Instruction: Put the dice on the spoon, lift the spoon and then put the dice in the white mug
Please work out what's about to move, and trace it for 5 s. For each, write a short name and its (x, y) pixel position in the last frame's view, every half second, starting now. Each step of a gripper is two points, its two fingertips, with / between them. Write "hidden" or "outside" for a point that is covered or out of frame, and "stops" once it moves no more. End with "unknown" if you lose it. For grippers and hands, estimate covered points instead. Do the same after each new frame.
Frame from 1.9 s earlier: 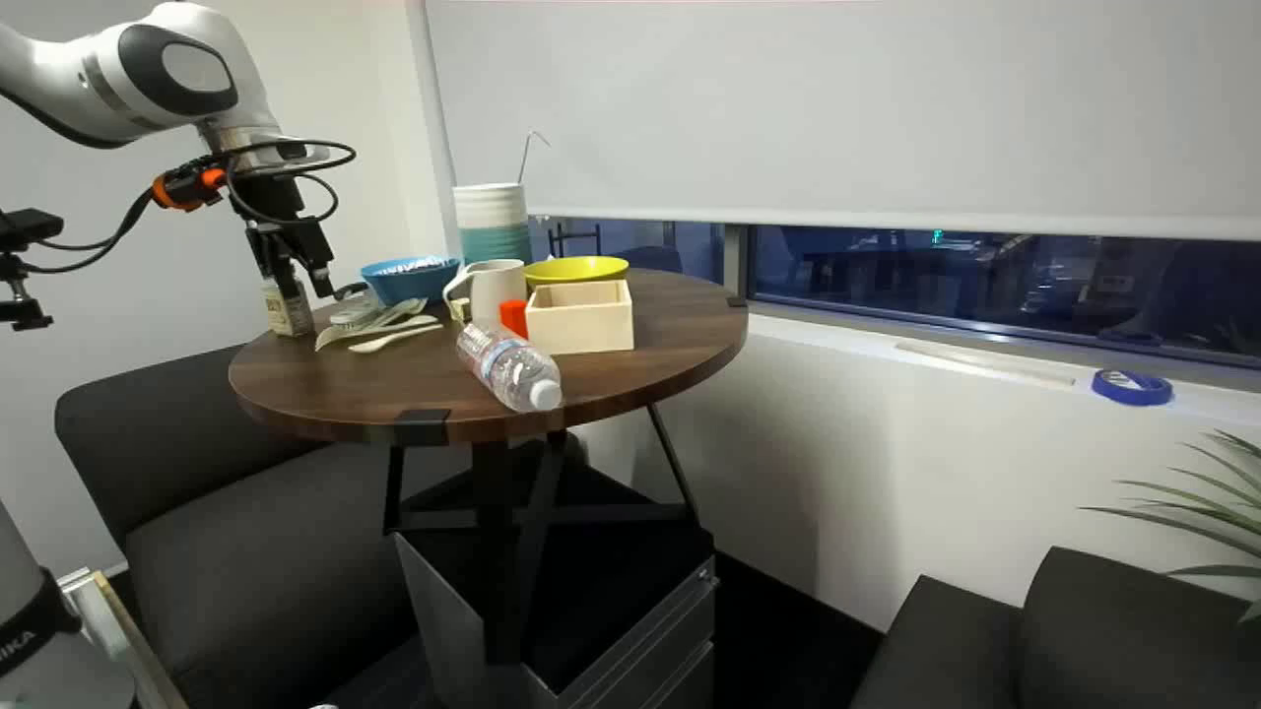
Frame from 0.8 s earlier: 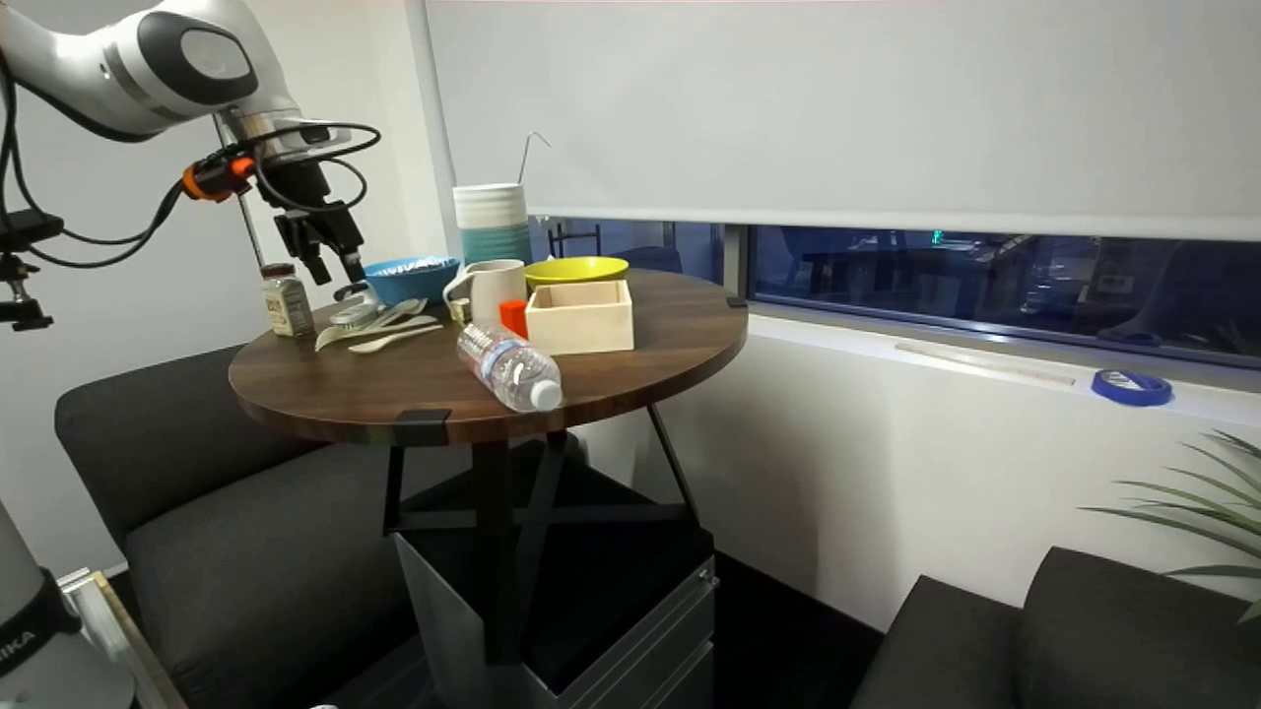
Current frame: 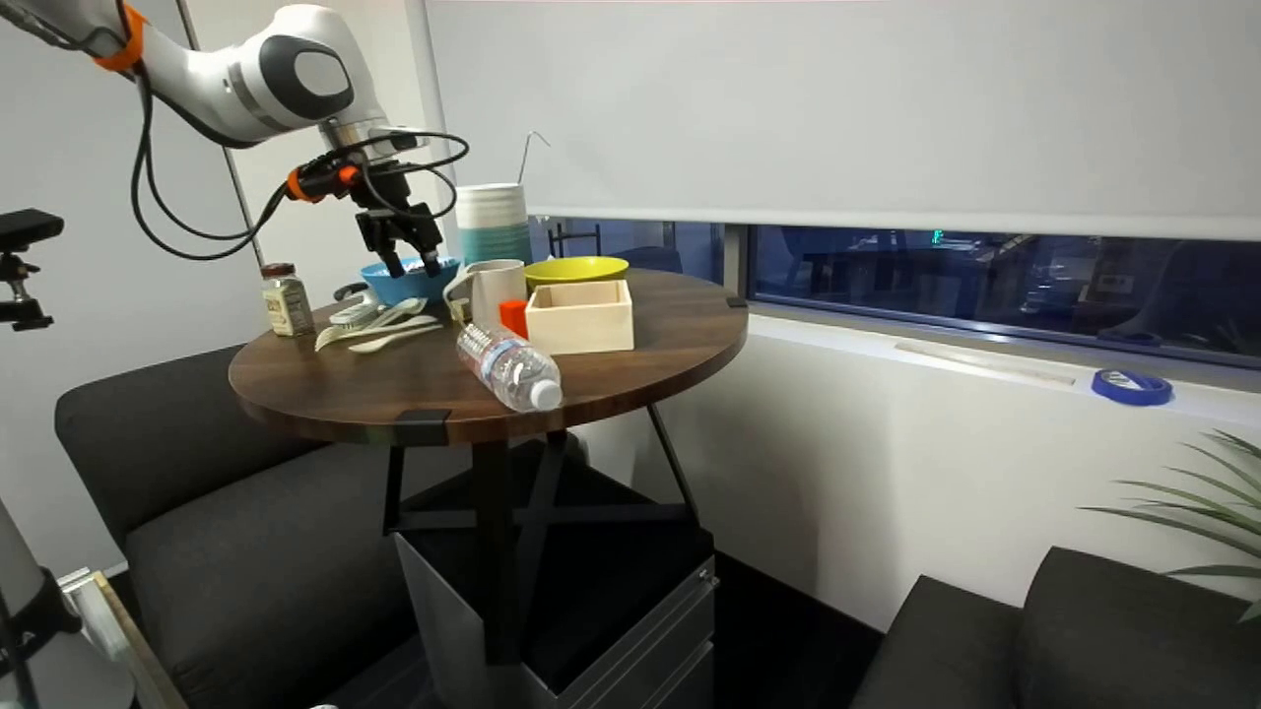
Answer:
wooden dice: (459, 309) (459, 309) (459, 309) (450, 309) (422, 309) (394, 309) (367, 318) (356, 328) stops
gripper: (433, 275)/(399, 276) (463, 295)/(427, 296) (472, 307)/(444, 307) (465, 309)/(451, 309) (442, 305)/(428, 306) (406, 308)/(392, 309) (378, 320)/(364, 321) (364, 331)/(350, 331) stops

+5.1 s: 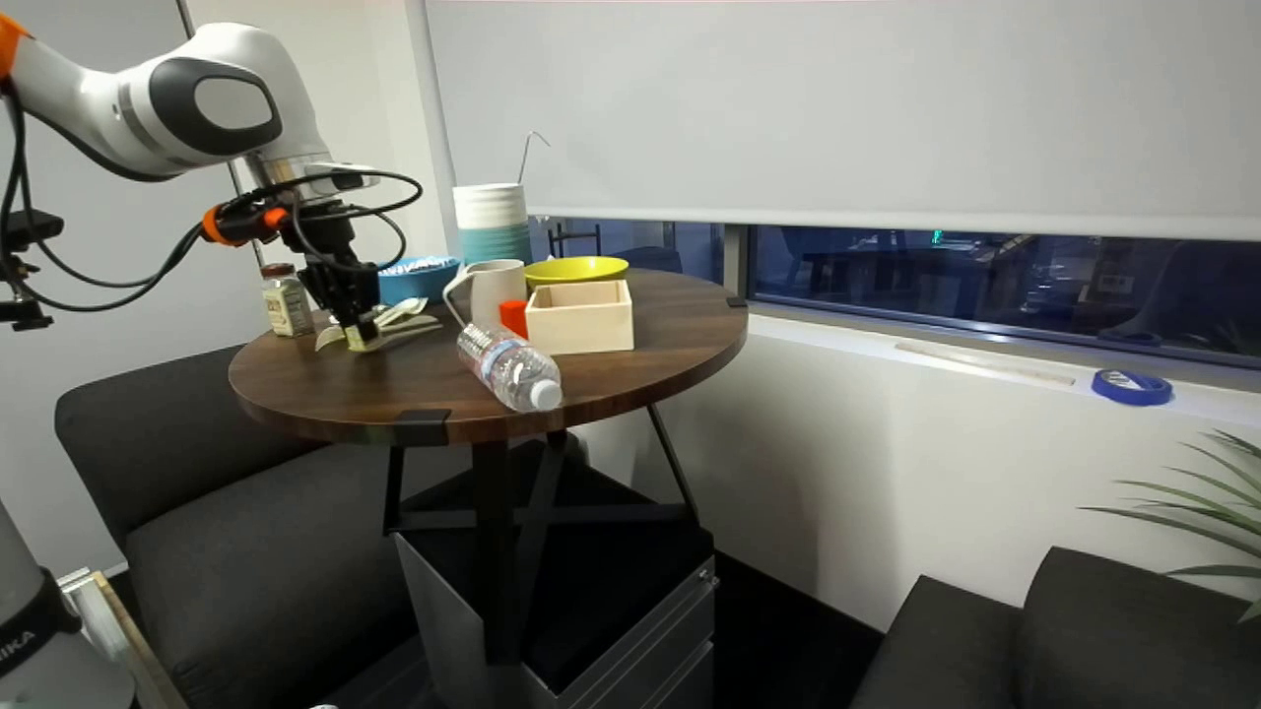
wooden dice: (361, 337) (362, 337) (363, 337) (364, 337) (365, 336) (367, 336) (368, 335) (363, 312) (357, 289) (371, 267) (400, 245)
cream plastic spoon: (390, 339) (390, 339) (390, 339) (390, 339) (390, 338) (391, 338) (392, 337) (387, 314) (382, 291) (396, 269) (423, 247)
gripper: (371, 337)/(357, 336) (378, 334)/(352, 333) (391, 317)/(354, 315) (416, 322)/(379, 319) (421, 333)/(397, 331) (415, 333)/(410, 333) (416, 330)/(411, 330) (414, 303)/(409, 303) (408, 280)/(403, 280) (414, 270)/(409, 270) (437, 233)/(432, 233)

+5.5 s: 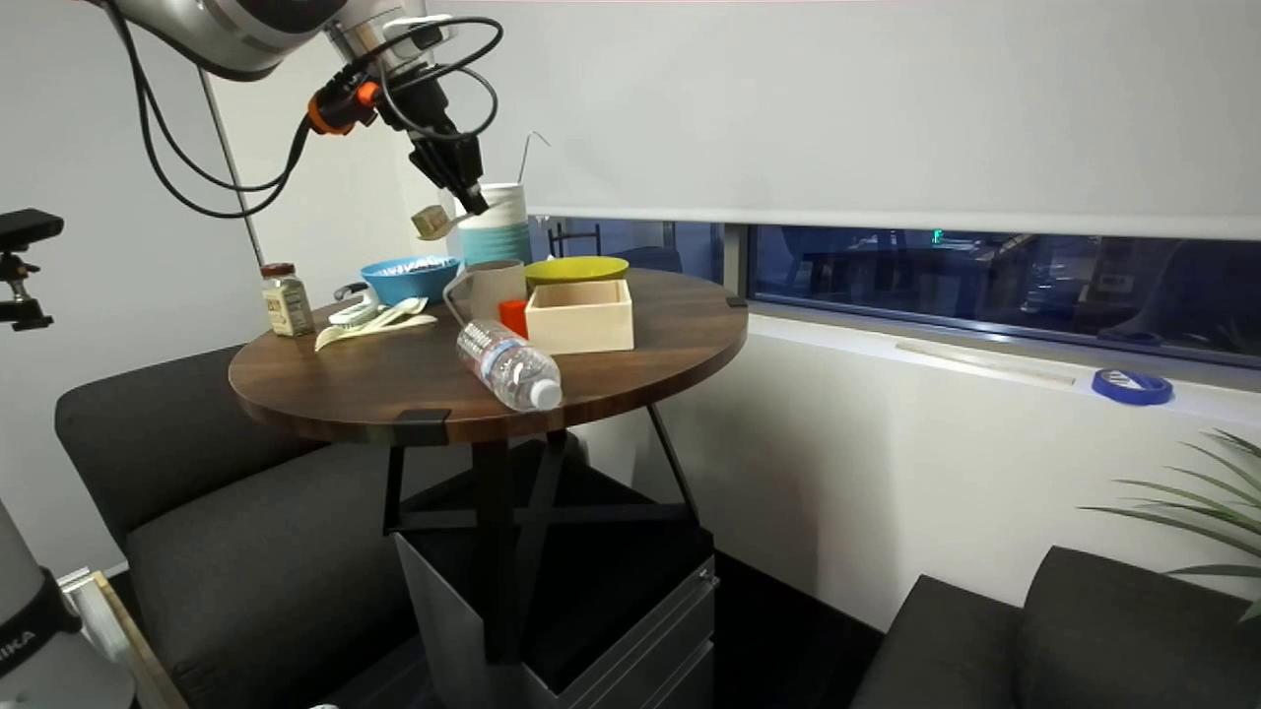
wooden dice: (429, 223) (459, 224) (482, 231) (488, 242) (482, 251) (481, 258) (481, 258) hidden hidden hidden hidden
cream plastic spoon: (451, 225) (479, 223) (498, 228) (504, 233) (500, 231) (498, 224) (499, 220) (504, 204) (462, 214) (409, 231) (373, 278)
gripper: (481, 212)/(476, 213) (505, 210)/(501, 210) (521, 210)/(515, 211) (521, 215)/(515, 215) (511, 215)/(505, 216) (508, 206)/(502, 206) (508, 201)/(501, 202) (514, 181)/(507, 182) (501, 187)/(495, 188) (435, 208)/(429, 209) (395, 264)/(389, 264)

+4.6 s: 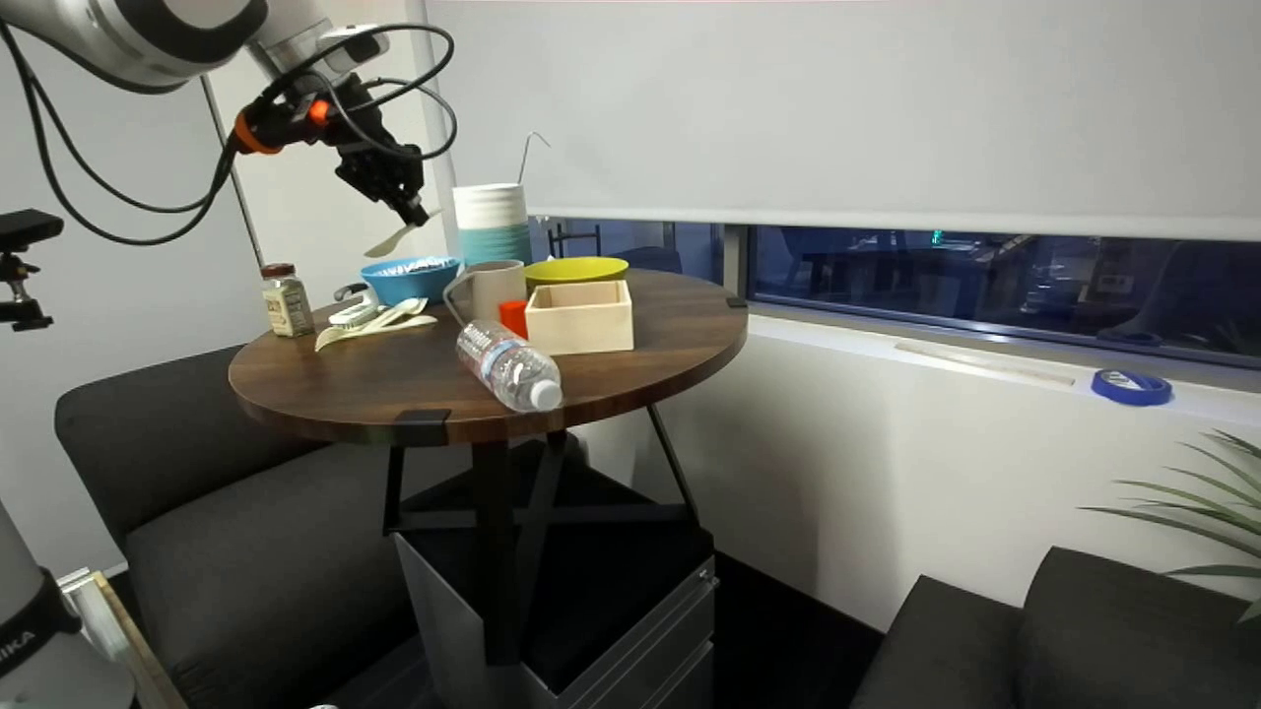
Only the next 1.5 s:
cream plastic spoon: (398, 234) (369, 289) (370, 335) (376, 344)
gripper: (422, 222)/(416, 223) (394, 274)/(387, 274) (395, 324)/(388, 324) (403, 335)/(388, 335)

